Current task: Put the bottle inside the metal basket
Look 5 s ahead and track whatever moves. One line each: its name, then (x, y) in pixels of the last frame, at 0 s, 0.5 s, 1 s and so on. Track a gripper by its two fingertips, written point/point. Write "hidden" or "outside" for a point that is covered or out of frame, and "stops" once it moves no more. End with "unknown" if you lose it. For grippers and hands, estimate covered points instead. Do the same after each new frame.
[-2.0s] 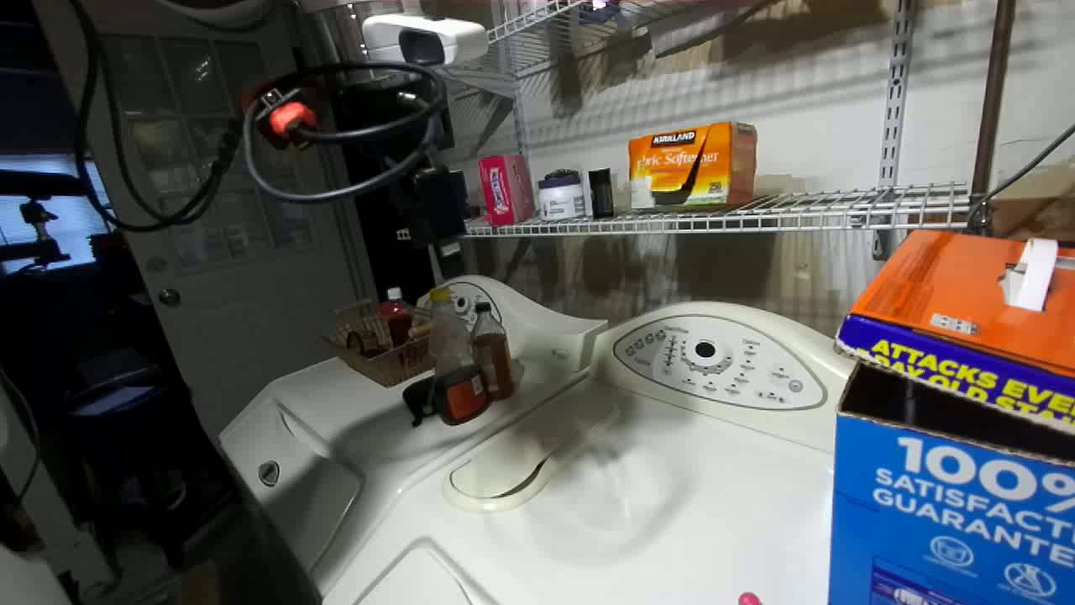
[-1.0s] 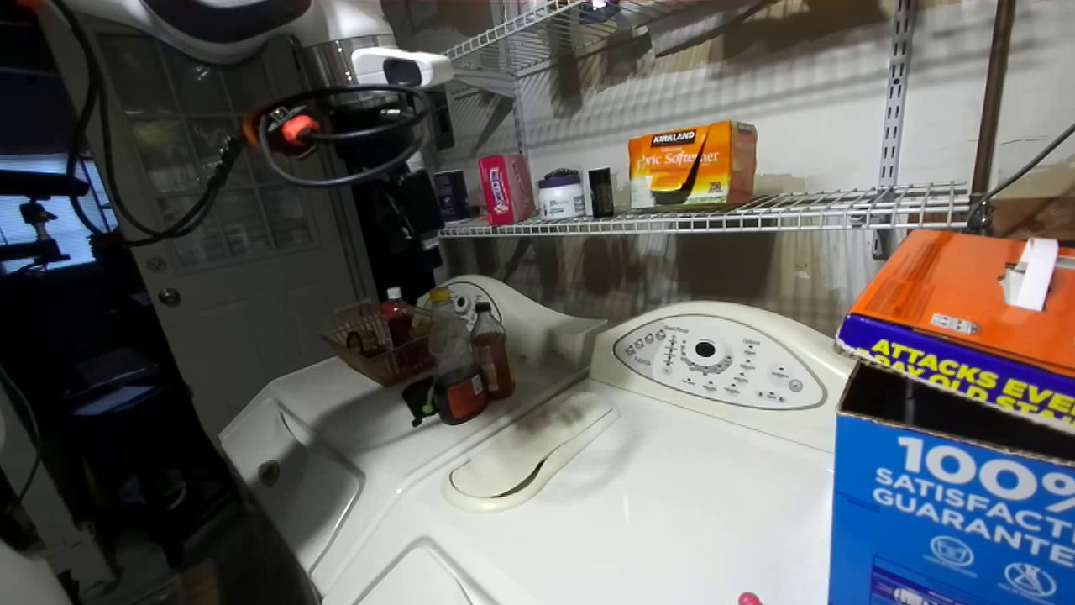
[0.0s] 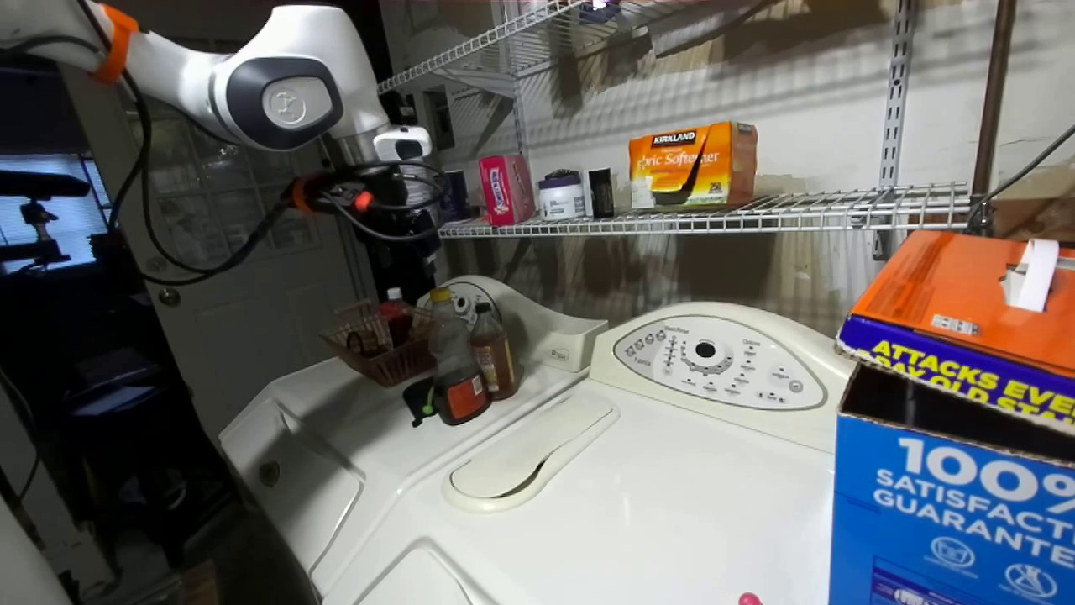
clear bottle with yellow cap and orange label: (455, 360) (455, 360) (455, 360) (455, 360) (455, 360) (455, 360) (455, 360) (455, 360) (451, 346) (438, 312) (405, 280)
gripper: (431, 273)/(392, 265) (430, 273)/(390, 263) (437, 271)/(395, 265) (449, 280)/(406, 278) (457, 288)/(413, 289) (459, 294)/(421, 296) (461, 299)/(426, 301) (461, 309)/(436, 311) (453, 307)/(432, 310) (439, 259)/(418, 264) (406, 227)/(385, 230)

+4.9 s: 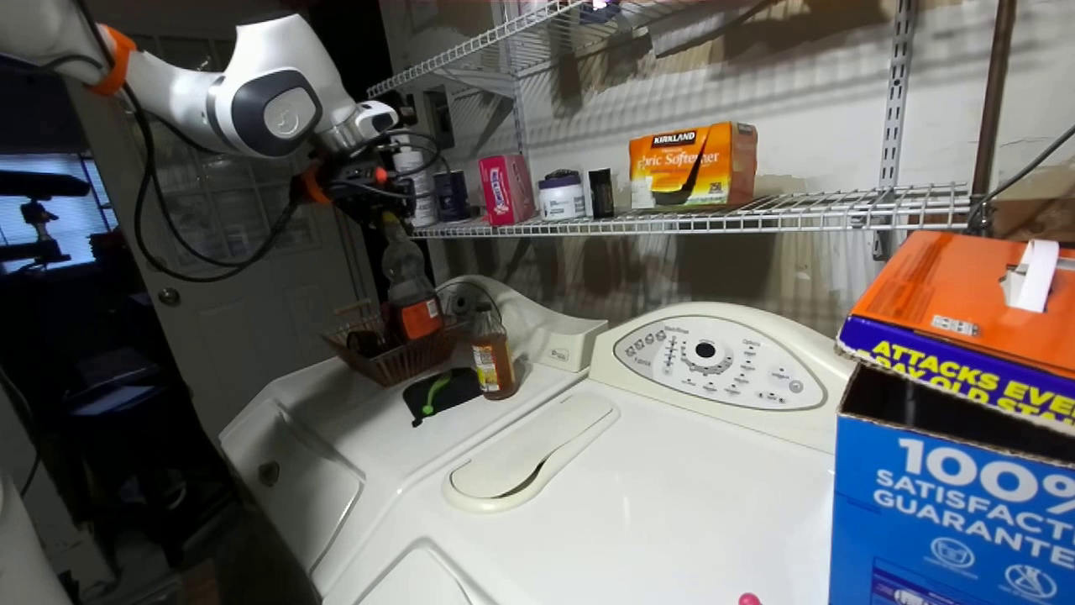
clear bottle with yellow cap and orange label: (410, 281) (377, 277) (370, 296) (374, 306) (379, 316) (383, 325) stops
gripper: (411, 230)/(389, 233) (381, 225)/(360, 226) (373, 237)/(353, 238) (377, 256)/(358, 256) (383, 270)/(364, 271) (390, 280)/(372, 281) (391, 270)/(364, 271) (402, 250)/(366, 253) (424, 250)/(389, 253) (455, 257)/(420, 263) (481, 282)/(446, 286)

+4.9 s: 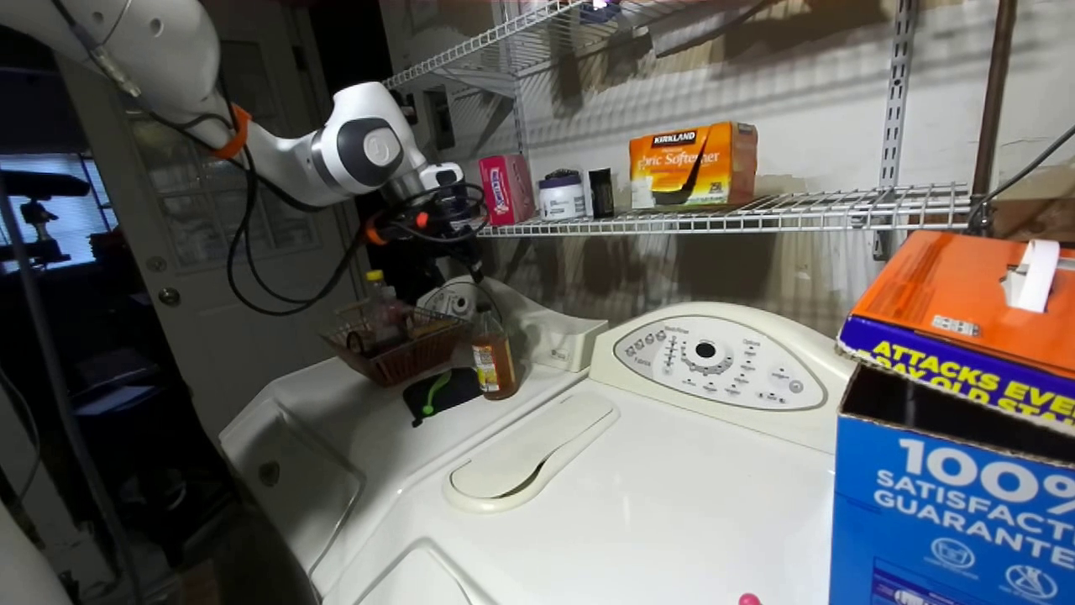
amber liquid bottle with yellow label: (492, 353) (492, 353) (492, 353) (492, 353) (495, 353) (484, 349) (465, 313) (459, 276) (448, 256) (431, 258) (418, 278)
gripper: (480, 279)/(445, 283) (486, 297)/(451, 300) (493, 304)/(461, 306) (498, 308)/(470, 310) (499, 309)/(483, 310) (491, 308)/(478, 309) (456, 271)/(443, 274) (457, 231)/(445, 238) (437, 213)/(425, 220) (420, 212)/(407, 217) (415, 232)/(402, 236)

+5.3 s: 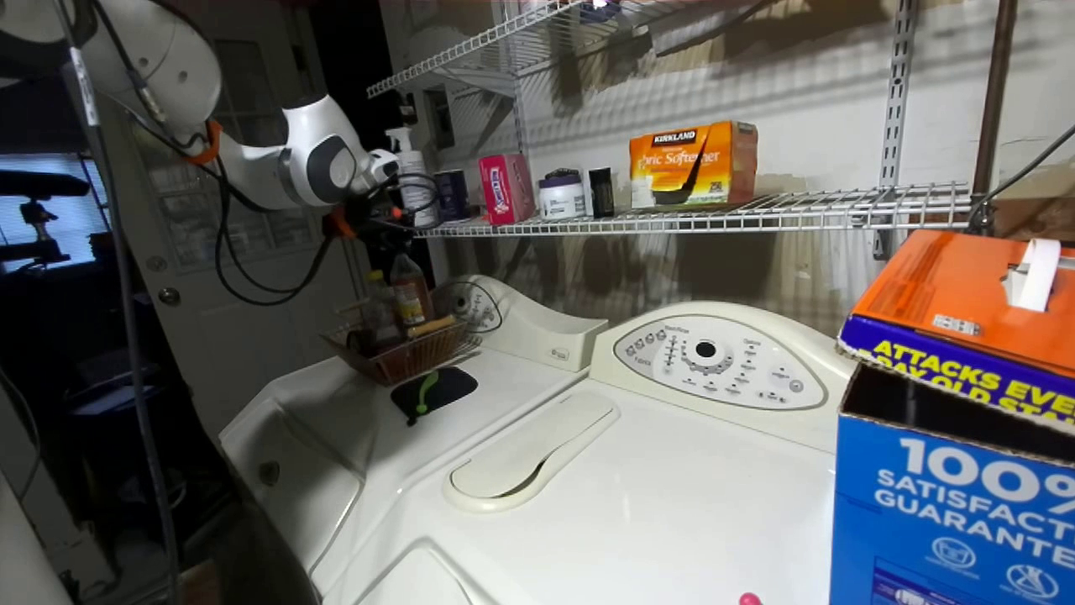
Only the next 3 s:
amber liquid bottle with yellow label: (410, 291) (412, 304) (417, 321) (417, 328) stops
gripper: (410, 250)/(396, 252) (413, 260)/(399, 262) (418, 273)/(405, 275) (419, 288)/(406, 290) (415, 280)/(390, 285) (429, 251)/(393, 259) (445, 221)/(410, 229)

